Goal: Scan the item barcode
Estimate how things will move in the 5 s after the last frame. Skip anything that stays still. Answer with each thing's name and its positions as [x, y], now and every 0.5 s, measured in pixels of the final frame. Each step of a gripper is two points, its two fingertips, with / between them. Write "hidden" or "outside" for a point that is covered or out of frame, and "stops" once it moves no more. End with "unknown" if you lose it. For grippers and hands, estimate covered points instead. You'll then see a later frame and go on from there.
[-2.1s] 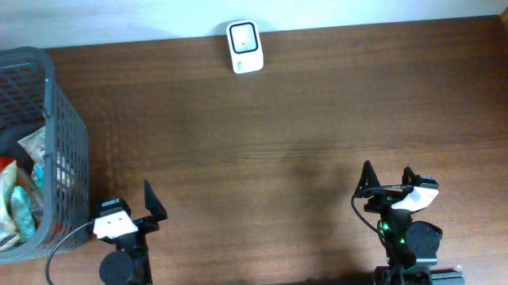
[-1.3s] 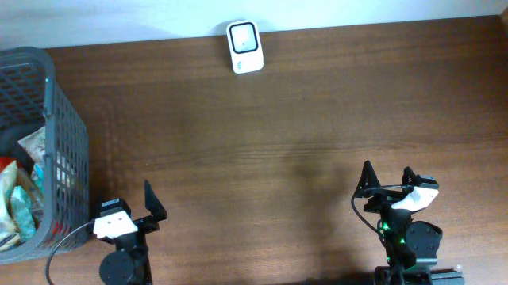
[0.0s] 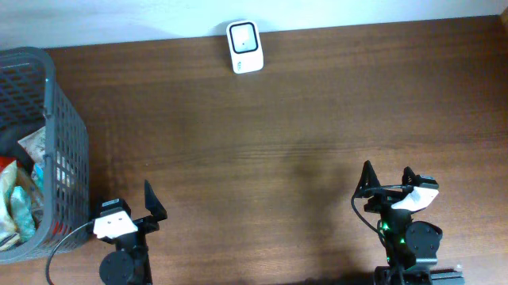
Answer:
pale yellow bag: [5, 204] [5, 204] hidden [5, 204] [5, 204] [5, 204] [5, 204] hidden [16, 163] [110, 93] [224, 129]
teal wipes packet: [22, 213] [22, 213] hidden [22, 213] [22, 213] [23, 214] [21, 199] [17, 143] [52, 184] stops
robot's left gripper: [107, 188]/[150, 177] [105, 185]/[148, 174] [91, 145]/[142, 138] [30, 65]/[87, 52] outside/[10, 148] outside/[22, 171] [18, 195]/[18, 195] outside outside [187, 67]/[187, 67] [234, 106]/[234, 106]

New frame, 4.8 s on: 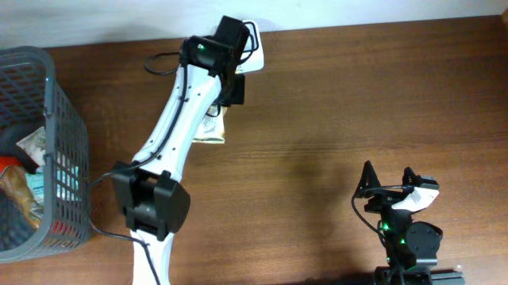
pale yellow bag: [210, 111] [245, 156] stops
teal wipes packet: [52, 184] [52, 184] [52, 184] [40, 171] [12, 158] [13, 158] [140, 132] [185, 138] [203, 153] [206, 156] [206, 156]
robot's left gripper: [232, 98]/[232, 98] [235, 124]/[272, 134] outside [58, 174]/[59, 172] outside outside [120, 75]/[129, 71] [192, 145]/[229, 142] outside [18, 205]/[39, 177] [43, 197]/[47, 192]

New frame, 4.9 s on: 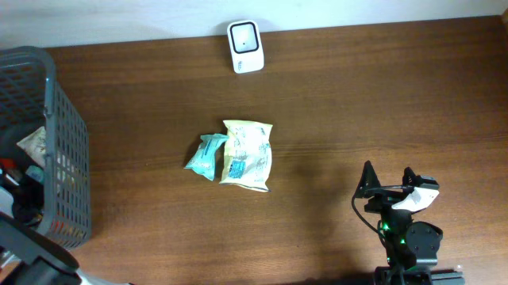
spaghetti pack with orange ends: [29, 197] [0, 166] [157, 136] [183, 167] stops
small teal tissue pack: [38, 175] [37, 176] [37, 176] [37, 176] [37, 176] hidden hidden [139, 139] [260, 134] [291, 149] [291, 149]
robot's left gripper: [41, 199]/[48, 191] outside [158, 134]/[166, 131] [161, 136]/[201, 129] outside [7, 181]/[23, 159] [47, 177]/[47, 177] [79, 85]/[81, 83] [286, 139]/[296, 140] [74, 60]/[111, 41] [44, 142]/[69, 119]

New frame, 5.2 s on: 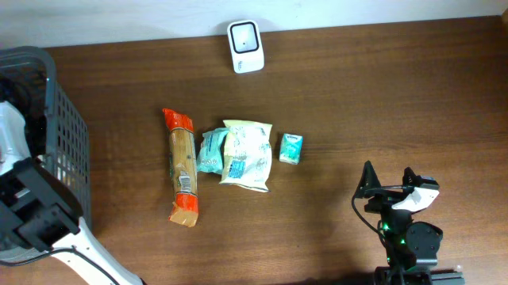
white tube with gold cap: [46, 157] [38, 146] [237, 97] [312, 148] [337, 162] [337, 162] [336, 162] [337, 162] [341, 157] [325, 161] [324, 161]
robot's left gripper: [54, 152]/[72, 135] [36, 118]/[36, 118] [246, 85]/[246, 85] [333, 148]/[334, 148] [224, 61]/[249, 62] [99, 53]/[139, 40] stops
robot's right gripper: [374, 167]/[411, 174] [374, 167]/[411, 174] [374, 167]/[411, 174] [374, 167]/[411, 174] [374, 167]/[411, 174] [364, 155]/[402, 157] [344, 138]/[372, 152] [343, 162]/[346, 163] [345, 155]/[348, 154] [292, 156]/[314, 151] [329, 164]/[341, 167]

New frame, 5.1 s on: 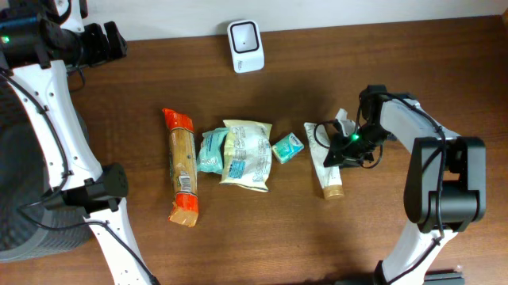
white tube with gold cap: [324, 161] [331, 153] [317, 156] [341, 147] [346, 146] [333, 125] [334, 121] [326, 121] [307, 127] [317, 77] [287, 56]
robot's right gripper: [331, 166]/[335, 167] [313, 158]/[332, 157] [308, 139]/[333, 144] [341, 132]/[354, 143] [362, 165]/[391, 173] [311, 136]/[335, 140] [338, 101]/[367, 88] [331, 129]/[352, 120] [316, 134]/[316, 134] [326, 91]/[326, 91] [280, 23]/[280, 23]

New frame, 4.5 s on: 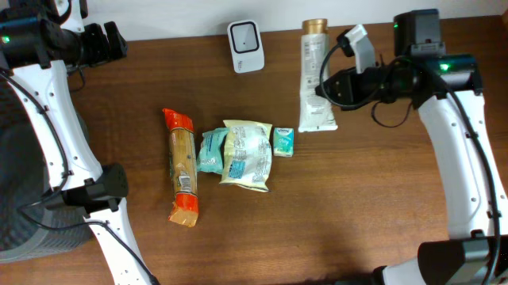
small teal tissue pack: [283, 142] [283, 142] [283, 142] [283, 142] [283, 142] [283, 142] [282, 143] [291, 140] [311, 131] [308, 131] [301, 127]
white tube with gold cap: [317, 77] [287, 56] [257, 35] [260, 35] [335, 28] [439, 163] stops
robot's right gripper: [326, 91]/[326, 91] [280, 23]/[280, 23] [276, 40]/[276, 40] [279, 38]/[279, 38] [342, 35]/[343, 35] [430, 140]/[450, 154] [294, 121]/[307, 124] [289, 144]/[296, 144] [304, 120]/[309, 111] [298, 121]/[324, 143] [301, 134]/[319, 123]

